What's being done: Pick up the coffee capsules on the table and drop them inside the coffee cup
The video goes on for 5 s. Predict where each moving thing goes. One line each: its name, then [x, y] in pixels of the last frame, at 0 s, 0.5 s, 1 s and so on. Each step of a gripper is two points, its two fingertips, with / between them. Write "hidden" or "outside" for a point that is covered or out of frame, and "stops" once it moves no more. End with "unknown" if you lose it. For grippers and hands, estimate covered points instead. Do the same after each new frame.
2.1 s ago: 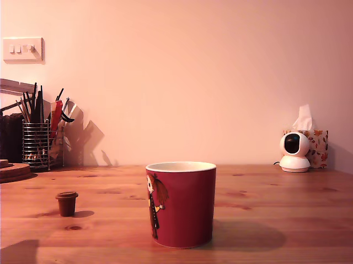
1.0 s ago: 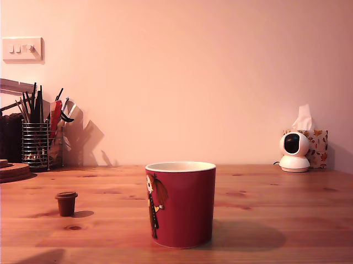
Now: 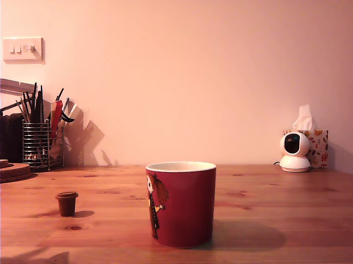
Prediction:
gripper: outside outside/[7, 165] outside/[4, 164] outside/[18, 166] [8, 193]/[29, 193] [17, 184]/[40, 188] [28, 190]/[50, 194] [50, 197]/[72, 201] [67, 203]/[87, 207] [69, 206]/[86, 210] [70, 207]/[86, 210]

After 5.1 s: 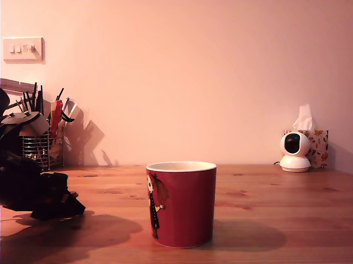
brown coffee capsule: [67, 204] [68, 203] [63, 195] [56, 161] [55, 120] [73, 112] [95, 108] [134, 109] [173, 126] [177, 133] [177, 133]
gripper: [71, 207]/[85, 210] [74, 208]/[81, 209] [67, 208]/[74, 209] [58, 177]/[65, 177] [61, 134]/[68, 132] [80, 130]/[86, 127] [97, 122]/[103, 119] [143, 117]/[150, 113] [181, 147]/[188, 144] [182, 152]/[189, 150] [181, 153]/[189, 150]

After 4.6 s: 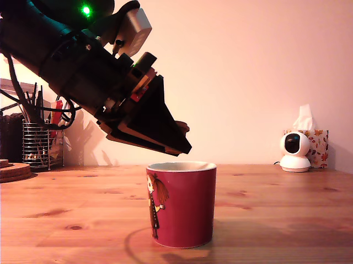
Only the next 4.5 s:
gripper: [181, 153]/[189, 150] [181, 153]/[189, 150] [175, 154]/[193, 150] [177, 155]/[190, 152] [173, 122]/[173, 122] [149, 116]/[149, 116] [100, 89]/[100, 89] [39, 91]/[40, 91] outside outside

